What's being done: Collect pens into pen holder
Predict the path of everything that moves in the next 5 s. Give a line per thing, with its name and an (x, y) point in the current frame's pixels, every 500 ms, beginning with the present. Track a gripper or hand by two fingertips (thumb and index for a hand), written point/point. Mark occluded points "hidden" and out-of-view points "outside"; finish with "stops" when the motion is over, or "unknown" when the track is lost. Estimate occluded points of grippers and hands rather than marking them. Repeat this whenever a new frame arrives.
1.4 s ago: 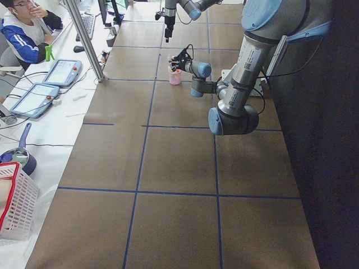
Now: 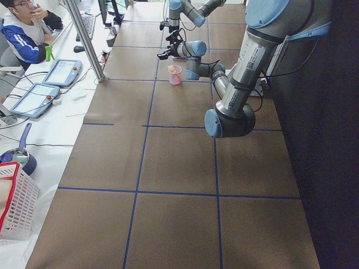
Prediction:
purple pen: (180, 58) (180, 58) (180, 58) (180, 58) (180, 57) (179, 56) (175, 51) (168, 42) (170, 49) (173, 56) (173, 61)
person's hand: (32, 15)/(30, 9) (33, 15)/(36, 6) (33, 15)/(37, 5) (33, 13)/(38, 4) (33, 12)/(39, 3) (33, 12)/(39, 3) (34, 12)/(39, 3) (35, 12)/(38, 3) (33, 13)/(34, 6) (32, 13)/(30, 8) (32, 13)/(30, 8)
robot's left gripper: (157, 57)/(166, 49) (145, 75)/(154, 64) (139, 86)/(148, 73) (139, 95)/(148, 83) (139, 98)/(149, 86) (139, 98)/(149, 86) (138, 102)/(148, 90) (136, 110)/(146, 99) (136, 115)/(146, 104) (136, 118)/(146, 106) (136, 119)/(146, 107)
robot's right gripper: (173, 51)/(175, 45) (174, 56)/(176, 49) (175, 58)/(177, 51) (176, 60)/(178, 53) (176, 59)/(177, 55) (177, 58)/(177, 57) (169, 49)/(169, 48) (161, 38)/(161, 38) (169, 47)/(168, 46) (168, 54)/(167, 53) (168, 59)/(167, 58)

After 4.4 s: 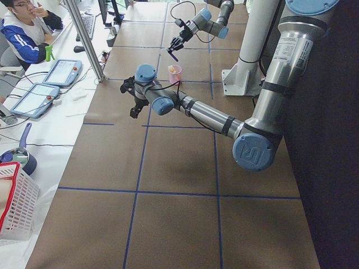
purple pen: (173, 55) (173, 60) (174, 64) (174, 68) (175, 71) stops
robot's left gripper: (136, 117)/(146, 106) (136, 119)/(146, 107) (136, 119)/(146, 107) (136, 120)/(146, 109) (133, 121)/(144, 110) (127, 133)/(137, 120) (125, 151)/(131, 134) (125, 173)/(132, 154) (141, 199)/(145, 178) (149, 203)/(153, 181) (163, 201)/(165, 180)
robot's right gripper: (168, 53)/(167, 52) (167, 58)/(167, 57) (170, 62)/(169, 60) (171, 62)/(169, 59) (170, 57)/(165, 52) (162, 45)/(159, 41) (166, 25)/(165, 19) (174, 7)/(172, 2) (177, 4)/(177, 1) (181, 0)/outside outside

